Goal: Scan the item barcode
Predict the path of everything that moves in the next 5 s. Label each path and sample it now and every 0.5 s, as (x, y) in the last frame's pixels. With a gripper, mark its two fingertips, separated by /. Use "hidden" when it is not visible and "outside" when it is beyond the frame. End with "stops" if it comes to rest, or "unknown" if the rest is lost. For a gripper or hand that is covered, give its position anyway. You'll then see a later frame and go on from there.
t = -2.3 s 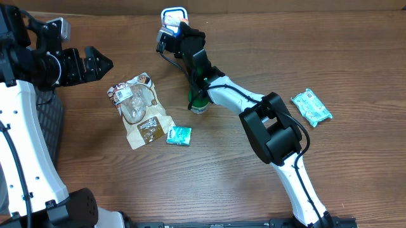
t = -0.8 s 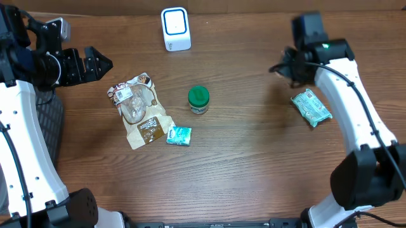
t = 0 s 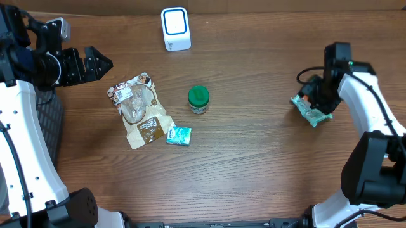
jar with green lid: (199, 100) (199, 100) (199, 100) hidden hidden hidden hidden (195, 108) (197, 108) (199, 108) (202, 107)
robot's right gripper: (303, 97)/(318, 107) (243, 82)/(266, 84) (190, 88)/(218, 83) (193, 91)/(221, 82) (190, 100)/(212, 89) (194, 102)/(210, 90) (199, 119)/(205, 97) (184, 96)/(210, 85) (184, 99)/(208, 92) (188, 108)/(210, 101) (194, 107)/(213, 97)

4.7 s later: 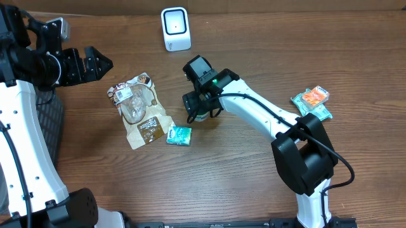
jar with green lid: (200, 108) (203, 107) (199, 110) (203, 96) (209, 78) (197, 48) (186, 19) (181, 7) stops
robot's right gripper: (193, 109)/(212, 101) (196, 108)/(213, 98) (197, 109)/(212, 100) (192, 98)/(199, 88) (216, 80)/(216, 71) (192, 80)/(201, 66) (182, 30)/(193, 13) (180, 21)/(186, 6) (181, 13)/outside (182, 25)/(179, 12) (182, 25)/(178, 12)

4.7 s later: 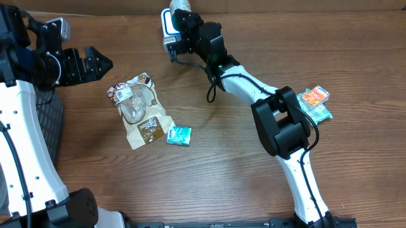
jar with green lid: (181, 8) (182, 8) (201, 33) (233, 92) (276, 101) (290, 98) (290, 92) (289, 87) (289, 84) stops
robot's right gripper: (182, 25)/(178, 12) (181, 25)/(179, 12) (194, 29)/(203, 10) (230, 94)/(242, 81) (270, 97)/(284, 91) (285, 93)/(300, 89) (284, 82)/(300, 77) (283, 81)/(298, 77) (278, 71)/(306, 67) (249, 54)/(266, 55) (189, 107)/(203, 102)

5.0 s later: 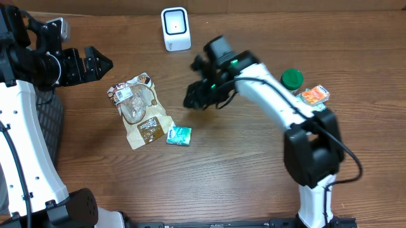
small teal tissue pack: (179, 136) (181, 129) (183, 122) (185, 115) (193, 77) (201, 70) (199, 76) hidden hidden hidden hidden
robot's right gripper: (189, 107)/(203, 102) (186, 132)/(195, 126) (190, 133)/(190, 133) (195, 113)/(195, 113) (204, 83)/(204, 83) (210, 78)/(210, 78) (210, 83)/(210, 83) (219, 78)/(219, 78) (206, 15)/(206, 15) (189, 2)/(189, 2) (180, 14)/(181, 14)

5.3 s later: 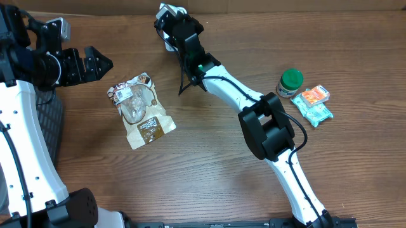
small teal tissue pack: (178, 13) (176, 39) (263, 99) (280, 108) stops
beige and brown snack pouch: (141, 111) (141, 111) (141, 111) (141, 111) (141, 111) (141, 111) (141, 111) (141, 111) (141, 111) (141, 110) (172, 103)
robot's left gripper: (71, 74)/(106, 65) (71, 74)/(106, 65) (71, 74)/(106, 65) (71, 74)/(106, 65) (71, 74)/(106, 65) (71, 74)/(106, 65) (70, 69)/(105, 61) (71, 69)/(105, 59) (74, 69)/(104, 60) (79, 72)/(103, 64) (107, 71)/(129, 67)
robot's right gripper: (181, 15)/(181, 15) (193, 43)/(193, 43) (276, 98)/(276, 98) (285, 101)/(294, 103) (263, 85)/(274, 86) (188, 94)/(203, 91) (165, 104)/(178, 99) (164, 103)/(175, 99) (157, 111)/(168, 106) (160, 113)/(161, 113) (193, 108)/(193, 108)

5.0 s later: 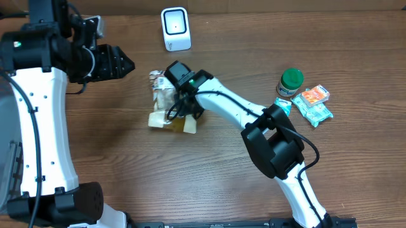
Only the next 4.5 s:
beige and brown snack pouch: (172, 103) (181, 98) (181, 96) (182, 96) (183, 97) (186, 102) (189, 106) (189, 108) (187, 110) (182, 110)
robot's left gripper: (107, 71)/(129, 67) (150, 82)/(150, 82) (174, 93)/(175, 93) (175, 94)/(175, 94) (177, 95)/(177, 94) (173, 96)/(173, 96) (162, 82)/(162, 82) (181, 81)/(181, 81) (180, 88)/(180, 88) (179, 88)/(179, 88)
robot's right gripper: (193, 108)/(193, 108) (197, 94)/(206, 93) (207, 98)/(215, 98) (199, 101)/(209, 102) (184, 101)/(195, 105) (185, 108)/(185, 108) (201, 117)/(201, 117) (200, 117)/(203, 117) (190, 111)/(201, 112) (185, 112)/(188, 113)

